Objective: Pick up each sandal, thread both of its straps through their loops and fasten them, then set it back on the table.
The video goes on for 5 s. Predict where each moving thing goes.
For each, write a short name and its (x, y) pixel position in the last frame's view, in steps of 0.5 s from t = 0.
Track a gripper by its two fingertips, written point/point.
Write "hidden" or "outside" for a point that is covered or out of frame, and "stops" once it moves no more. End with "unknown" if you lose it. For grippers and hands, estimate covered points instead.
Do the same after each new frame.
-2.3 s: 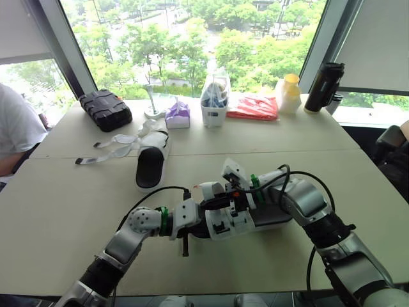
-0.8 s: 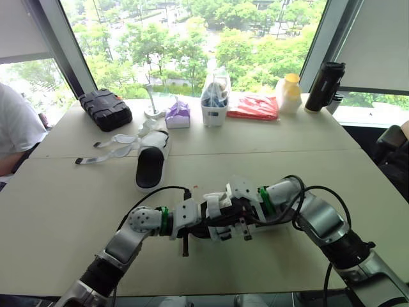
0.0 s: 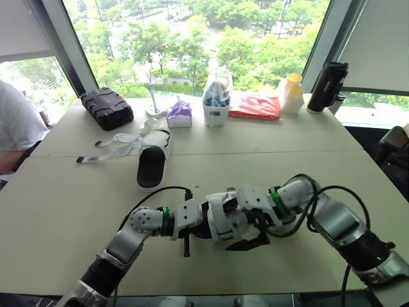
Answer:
white sandal with black footbed: (243, 216) (243, 216) (243, 216) (243, 216) (243, 217) (244, 221) (247, 225) (249, 224) stops
right gripper: (223, 207)/(226, 249) (250, 233)/(260, 274) (232, 233)/(235, 270) (223, 233)/(223, 269) (222, 239)/(222, 256) (231, 261)/(231, 264) (243, 287)/(242, 291) (236, 253)/(235, 256) (225, 211)/(224, 214) (224, 194)/(219, 204) (227, 179)/(217, 198)

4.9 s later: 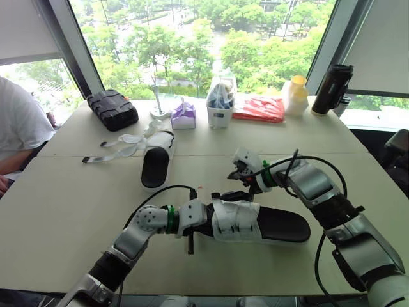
white sandal with black footbed: (250, 223) (248, 223) (248, 221) (247, 219) (246, 218) (245, 217) (245, 218) (245, 218) (245, 218) (243, 218) (241, 218)
white sandal with black footbed: (156, 159) (156, 159) (154, 159) (153, 159) (152, 159) (152, 159) (152, 159) (152, 159) (152, 159) (149, 159) (143, 158)
left gripper: (221, 217)/(221, 221) (220, 217)/(220, 221) (219, 217)/(219, 220) (219, 216)/(219, 219) (218, 215)/(218, 219) (218, 215)/(218, 219) (218, 216)/(218, 219) (218, 216)/(218, 219) (218, 216)/(218, 219) (209, 216)/(209, 219) (194, 216)/(194, 219)
right gripper: (228, 178)/(218, 198) (223, 185)/(213, 196) (217, 182)/(211, 191) (212, 179)/(209, 186) (211, 178)/(211, 184) (224, 179)/(221, 188) (240, 171)/(232, 186) (234, 164)/(225, 180) (225, 171)/(217, 187) (226, 178)/(222, 197) (235, 181)/(235, 204)

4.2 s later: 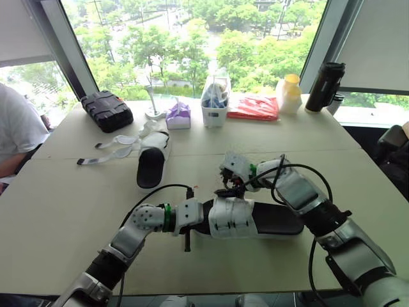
white sandal with black footbed: (245, 218) (242, 218) (240, 219) (240, 214) (248, 192) (255, 170) (262, 152) (263, 154) (265, 155) stops
white sandal with black footbed: (152, 159) (147, 158) (141, 157) (136, 157) (134, 157) (133, 158) (131, 158) (131, 158) (134, 158) (137, 157) (138, 157)
left gripper: (218, 216)/(218, 219) (203, 216)/(203, 219) (188, 216)/(188, 219) (176, 216)/(176, 218) (175, 213)/(176, 215) (175, 210)/(176, 212) (176, 207)/(177, 209) (173, 204)/(174, 207) (158, 184)/(160, 188) (149, 163)/(151, 169) (146, 151)/(148, 159)
right gripper: (221, 176)/(214, 193) (230, 179)/(227, 200) (238, 183)/(240, 207) (245, 182)/(250, 208) (249, 165)/(251, 184) (252, 147)/(252, 159) (255, 132)/(254, 139) (263, 128)/(256, 140) (259, 151)/(249, 174) (252, 168)/(242, 196) (250, 171)/(238, 197)

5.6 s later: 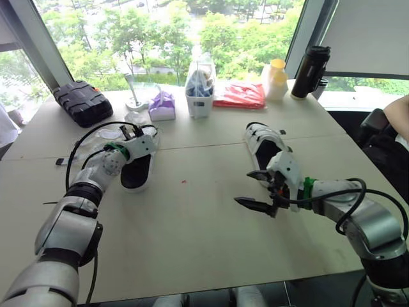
white sandal with black footbed: (139, 157) (158, 181) (177, 204) (184, 214) stops
left gripper: (143, 136)/(144, 146) (168, 168)/(166, 174) (194, 200)/(189, 203) (203, 214)/(196, 216) (186, 190)/(174, 216) (146, 180)/(163, 204) (147, 175)/(164, 187) (148, 170)/(165, 170) (159, 169)/(168, 166) (169, 171)/(174, 160) (174, 164)/(178, 146)
right gripper: (247, 174)/(234, 199) (253, 171)/(241, 195) (259, 167)/(248, 191) (261, 167)/(250, 191) (254, 171)/(245, 198) (236, 184)/(231, 215) (230, 195)/(226, 215) (223, 206)/(222, 215) (216, 211)/(216, 216) (213, 212)/(213, 215) (213, 212)/(213, 215)

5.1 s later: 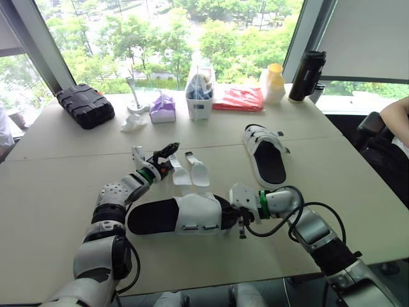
left gripper: (174, 162)/(179, 143) (176, 154)/(178, 151) (185, 154)/(188, 155) (188, 228)/(193, 227) (173, 270)/(182, 264) (176, 267)/(184, 267) (178, 263)/(185, 271) (183, 250)/(189, 255) (181, 216)/(185, 217) (193, 209)/(197, 209) (197, 206)/(201, 206)

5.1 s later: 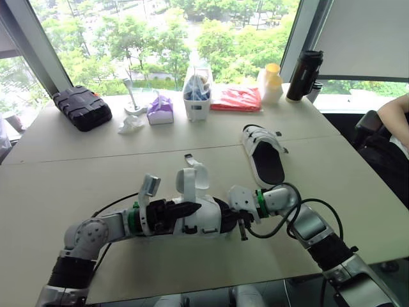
left gripper: (197, 206)/(201, 205) (195, 202)/(199, 201) (195, 205)/(199, 204) (195, 206)/(199, 206) (194, 205)/(198, 205) (197, 208)/(201, 208) (197, 211)/(201, 211) (196, 206)/(199, 206) (196, 206)/(199, 207) (196, 208)/(199, 208) (198, 212)/(201, 214)

